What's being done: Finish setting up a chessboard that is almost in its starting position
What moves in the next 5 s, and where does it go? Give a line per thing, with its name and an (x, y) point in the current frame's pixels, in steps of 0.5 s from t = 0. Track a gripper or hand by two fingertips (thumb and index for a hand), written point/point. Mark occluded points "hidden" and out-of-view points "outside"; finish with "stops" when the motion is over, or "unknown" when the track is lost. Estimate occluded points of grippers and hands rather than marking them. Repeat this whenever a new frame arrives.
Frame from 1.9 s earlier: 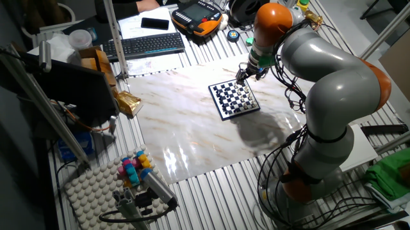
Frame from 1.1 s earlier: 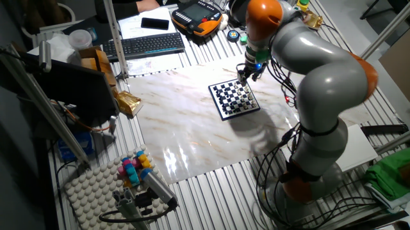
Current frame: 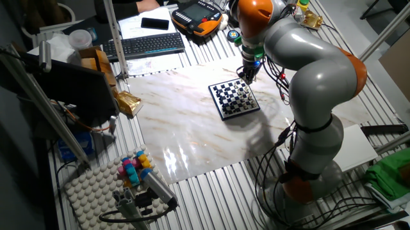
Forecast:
black robot gripper: (247, 84)/(251, 83) (246, 84)/(250, 84) (247, 83)/(251, 83) (247, 81)/(252, 81) (249, 79)/(253, 80) (249, 80)/(253, 80) (249, 79)/(253, 80) stops

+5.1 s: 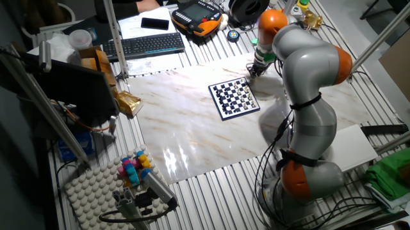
white chess piece: (252, 80) (252, 80) (252, 80) (252, 79) (252, 76) (249, 78) (245, 81) (243, 83) stops
black robot gripper: (250, 77)/(255, 79) (250, 78)/(255, 80) (251, 79)/(254, 80) (251, 78)/(254, 79) (251, 75)/(253, 76) (247, 76)/(250, 77) (244, 79)/(246, 80) (241, 81)/(244, 82) stops

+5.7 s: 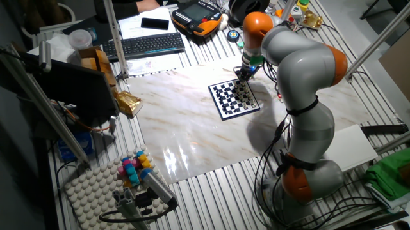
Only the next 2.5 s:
black robot gripper: (240, 81)/(245, 82) (245, 77)/(250, 78) (249, 72)/(253, 73) (251, 68)/(256, 68) stops
human hand: (156, 3)/(160, 6) (156, 3)/(160, 6) (158, 8)/(161, 15) (160, 14)/(163, 25) (160, 23)/(161, 34) (160, 32)/(160, 42)

